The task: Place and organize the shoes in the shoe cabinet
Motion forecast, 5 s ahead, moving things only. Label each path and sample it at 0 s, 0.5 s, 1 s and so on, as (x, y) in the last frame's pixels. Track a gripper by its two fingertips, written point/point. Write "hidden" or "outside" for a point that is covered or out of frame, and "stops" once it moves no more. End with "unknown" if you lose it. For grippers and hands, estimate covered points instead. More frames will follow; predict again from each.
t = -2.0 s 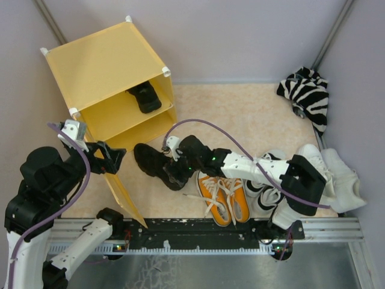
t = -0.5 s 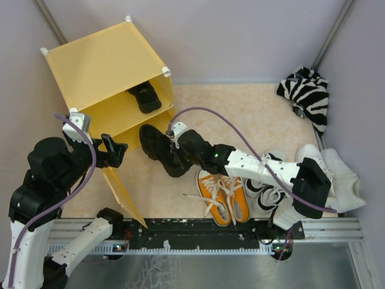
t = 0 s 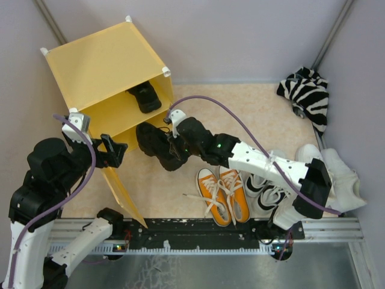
black shoe: (160, 146) (167, 149) (152, 136) (124, 112) (118, 102) (121, 106) stops
robot's left gripper: (102, 141)/(126, 144) (103, 139)/(127, 143) (105, 139)/(128, 143) (109, 143)/(131, 150) (111, 145)/(132, 155) (110, 145)/(132, 154) (109, 142)/(131, 150) (108, 139)/(132, 146) (105, 134)/(129, 140) stops
robot's right gripper: (172, 150)/(173, 148) (181, 154)/(183, 153) (173, 143)/(175, 142) (143, 122)/(145, 121) (129, 105)/(132, 105) (119, 104)/(133, 99) (136, 116)/(151, 109) (189, 140)/(205, 134) (216, 191)/(228, 187) (223, 206)/(234, 204) (222, 205)/(233, 203)

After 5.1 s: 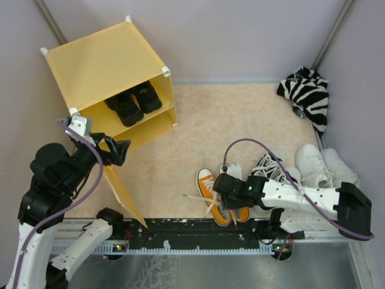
orange sneaker: (213, 197) (209, 190) (182, 173) (168, 164) (167, 164) (167, 164) (167, 164) (167, 164) (167, 164) (158, 158) (148, 151)
orange sneaker: (234, 193) (228, 187) (201, 169) (186, 162) (186, 163) (186, 163) (186, 163) (186, 163) (186, 163) (175, 153) (164, 144)
robot's left gripper: (106, 134)/(129, 140) (105, 133)/(128, 140) (102, 133)/(127, 140) (100, 133)/(125, 138) (95, 130)/(120, 129) (95, 130)/(120, 130) (91, 131)/(117, 132) (97, 132)/(122, 135) stops
robot's right gripper: (224, 204)/(233, 203) (221, 193)/(222, 193) (188, 170)/(189, 170) (167, 167)/(179, 161) (169, 158)/(181, 148) (162, 168)/(172, 161) (161, 173)/(171, 166) (166, 174)/(180, 168) (171, 176)/(178, 174) (172, 176)/(173, 176) (156, 163)/(157, 163)

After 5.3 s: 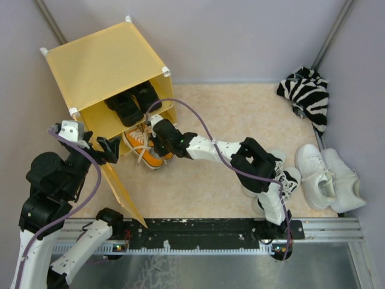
orange sneaker: (143, 148) (142, 137) (138, 133) (138, 132) (138, 132) (138, 132) (137, 132) (137, 132) (126, 130) (115, 134) (115, 138)
orange sneaker: (158, 139) (156, 130) (152, 125) (152, 124) (152, 124) (152, 124) (152, 124) (152, 124) hidden (151, 124) (151, 124)
robot's left gripper: (93, 132)/(119, 136) (91, 131)/(118, 135) (90, 132)/(117, 136) (88, 132)/(115, 135) (80, 132)/(107, 129) (84, 127)/(109, 121) (82, 127)/(108, 122) (80, 130)/(107, 124) (76, 136)/(103, 129) stops
robot's right gripper: (156, 149)/(156, 149) (152, 137)/(153, 136) (143, 130)/(152, 124) (147, 127)/(162, 119) (162, 138)/(173, 133) (153, 152)/(162, 147) (142, 146)/(151, 141) (146, 144)/(148, 143) (128, 143)/(129, 142) (119, 147)/(120, 145) (125, 160)/(134, 152)

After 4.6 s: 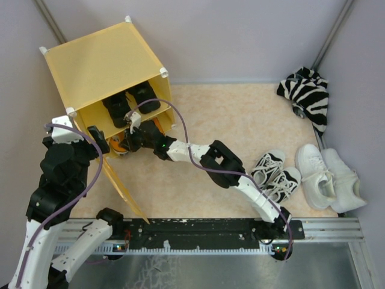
orange sneaker: (114, 134) (115, 138) (115, 138) (112, 138) (107, 137) (106, 137) (106, 137) (106, 137) (106, 137) (105, 137) (104, 134)
yellow cabinet door: (110, 172) (110, 172) (109, 173) (109, 173) (106, 171) (105, 171) (105, 171) (105, 171) (104, 171) stops
robot's left gripper: (74, 139)/(101, 132) (76, 138)/(103, 131) (71, 142)/(98, 134) (70, 142)/(98, 134) (69, 142)/(97, 134) (70, 140)/(98, 133) (66, 146)/(91, 137) (64, 148)/(89, 138) stops
robot's right gripper: (119, 146)/(120, 145) (125, 159)/(133, 151) (132, 168)/(141, 159) (124, 159)/(128, 155) (117, 157)/(120, 155) (123, 158)/(126, 156) (135, 150)/(141, 146) (128, 167)/(130, 165) (119, 161)/(119, 161) (115, 160)/(116, 160) (111, 153)/(112, 153)

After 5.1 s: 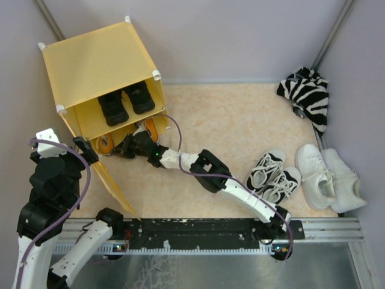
orange sneaker: (147, 123) (147, 123) (142, 125) (142, 125) (142, 126) (142, 126) (142, 126) (141, 126) (136, 127) (129, 129) (122, 130)
robot's right gripper: (111, 152)/(112, 152) (113, 146)/(114, 147) (120, 155)/(123, 157) (133, 180)/(143, 178) (159, 163)/(175, 154) (155, 146)/(165, 136) (151, 140)/(159, 133) (154, 136)/(155, 135) (125, 141)/(125, 140) (125, 146)/(131, 142) (129, 144)/(129, 144)

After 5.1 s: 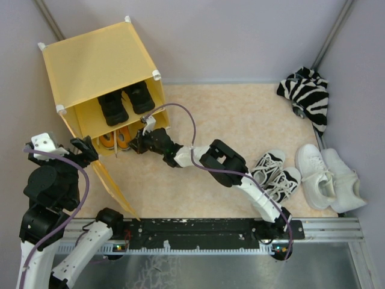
black-and-white sneaker: (265, 172) (265, 172) (265, 172) (265, 172) (265, 172) (265, 172) (265, 172) (265, 172) (264, 172) (258, 170) (227, 156)
black-and-white sneaker: (277, 190) (277, 190) (277, 190) (277, 190) (277, 190) (277, 190) (277, 190) (277, 190) (277, 190) (273, 186) (247, 162)
yellow cabinet door: (100, 170) (100, 170) (100, 170) (96, 168) (96, 168) (102, 163) (113, 153) (114, 150) (114, 150) (113, 152) (108, 157)
robot's left gripper: (63, 145)/(88, 136) (64, 144)/(89, 136) (62, 145)/(88, 136) (62, 145)/(88, 136) (62, 145)/(88, 136) (75, 140)/(100, 134) (100, 130)/(124, 130) (104, 132)/(127, 134) (104, 134)/(127, 136) (101, 136)/(124, 138) (75, 140)/(103, 139)
robot's right gripper: (127, 144)/(127, 144) (128, 148)/(128, 148) (125, 146)/(125, 146) (126, 142)/(127, 142) (139, 143)/(139, 143) (169, 152)/(181, 149) (237, 152)/(255, 157) (264, 173)/(279, 185) (259, 179)/(272, 192) (262, 189)/(264, 191) (223, 165)/(224, 165)

